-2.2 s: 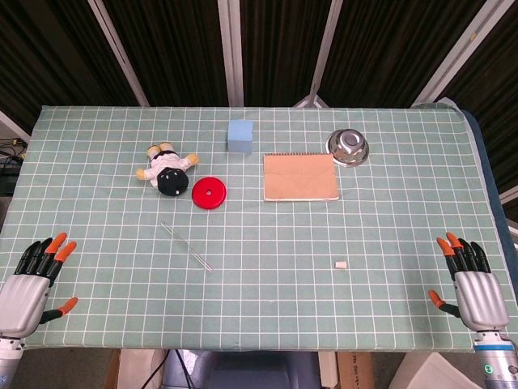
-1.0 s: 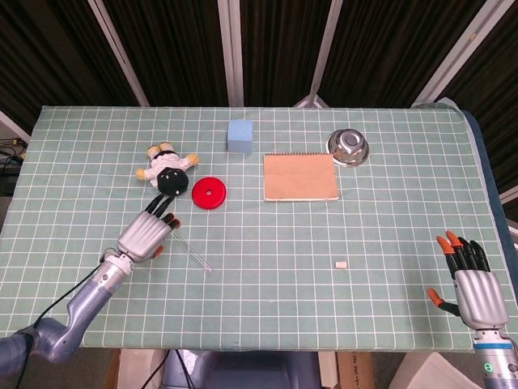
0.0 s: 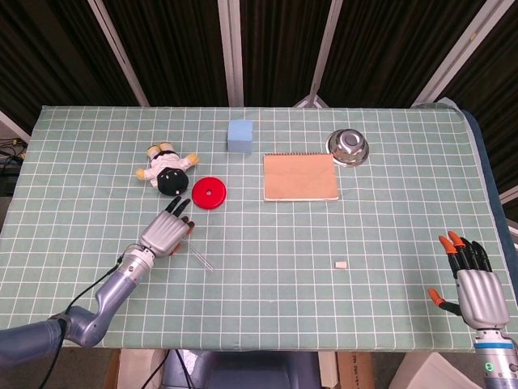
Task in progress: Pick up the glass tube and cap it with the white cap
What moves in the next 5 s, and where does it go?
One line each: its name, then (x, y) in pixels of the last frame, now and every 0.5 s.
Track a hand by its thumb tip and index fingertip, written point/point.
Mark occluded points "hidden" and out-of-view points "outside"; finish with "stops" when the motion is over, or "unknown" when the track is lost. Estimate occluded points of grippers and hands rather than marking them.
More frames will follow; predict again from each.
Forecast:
glass tube: (188, 246) (189, 242) (193, 238) (196, 229) (190, 216) (188, 214) (188, 214) (188, 214) (189, 215) (189, 215) (207, 215)
white cap: (341, 265) (341, 265) (341, 265) (341, 265) (341, 265) (341, 265) (341, 265) (341, 265) (341, 264) (341, 263) (338, 237)
left robot hand: (178, 246)/(191, 230) (178, 244)/(189, 232) (184, 241)/(189, 230) (189, 236)/(191, 225) (183, 225)/(184, 214) (180, 222)/(182, 211) (180, 222)/(182, 212) (181, 223)/(183, 212) (181, 223)/(183, 212) (181, 223)/(183, 212) (199, 223)/(201, 212)
right robot hand: (429, 289)/(439, 237) (429, 289)/(439, 237) (429, 289)/(439, 237) (415, 283)/(423, 231) (367, 272)/(363, 242) (342, 271)/(338, 250) (342, 269)/(341, 254) (342, 269)/(343, 256) (342, 268)/(343, 256) (342, 267)/(344, 257) (339, 241)/(341, 231)

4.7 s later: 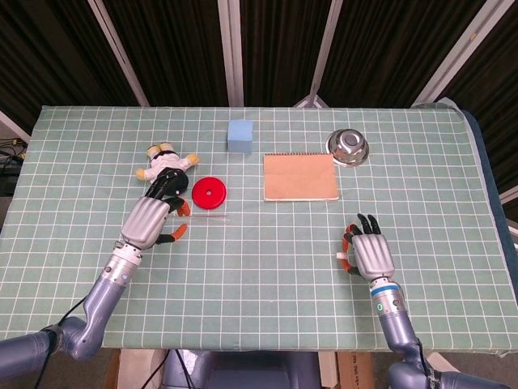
glass tube: (193, 216) (219, 213) (243, 213) (250, 210) (247, 208) (246, 209) (246, 210) (248, 211) (248, 213) stops
white cap: (342, 255) (334, 220) hidden hidden hidden hidden hidden hidden hidden hidden hidden
left robot hand: (186, 225)/(188, 215) (210, 220)/(212, 210) (235, 220)/(236, 210) (243, 218)/(243, 207) (241, 217)/(240, 207) (240, 219)/(240, 209) (240, 220)/(240, 210) (241, 221)/(241, 211) (243, 222)/(243, 212) stops
right robot hand: (342, 259)/(344, 250) (336, 224)/(338, 215) (318, 214)/(313, 202) (309, 206)/(302, 192) (300, 203)/(292, 187) (296, 204)/(290, 188) (296, 204)/(290, 189) (296, 204)/(291, 190) (295, 206)/(288, 191) (292, 208)/(286, 193) (289, 209)/(284, 195)

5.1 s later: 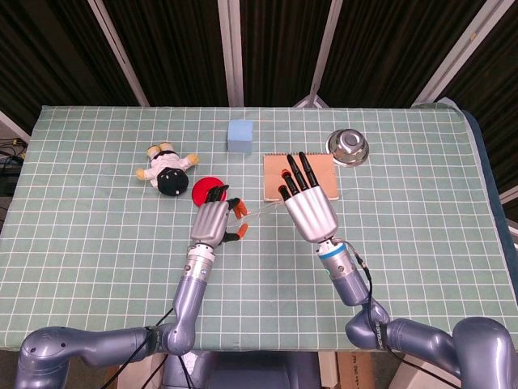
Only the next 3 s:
glass tube: (251, 215) (251, 216) (251, 214) (250, 212) (247, 212) (233, 232) (231, 241)
white cap: hidden hidden hidden (284, 200) (282, 206) (267, 233) (265, 242)
left robot hand: (246, 224)/(246, 215) (246, 224)/(245, 215) (246, 223)/(246, 214) (246, 220)/(246, 210) (238, 220)/(239, 210) (223, 238)/(224, 228) (220, 246)/(223, 237)
right robot hand: (289, 209)/(283, 195) (287, 211)/(281, 198) (287, 212)/(279, 195) (290, 213)/(273, 181) (306, 212)/(285, 166) (316, 207)/(298, 156) (321, 199)/(307, 153)

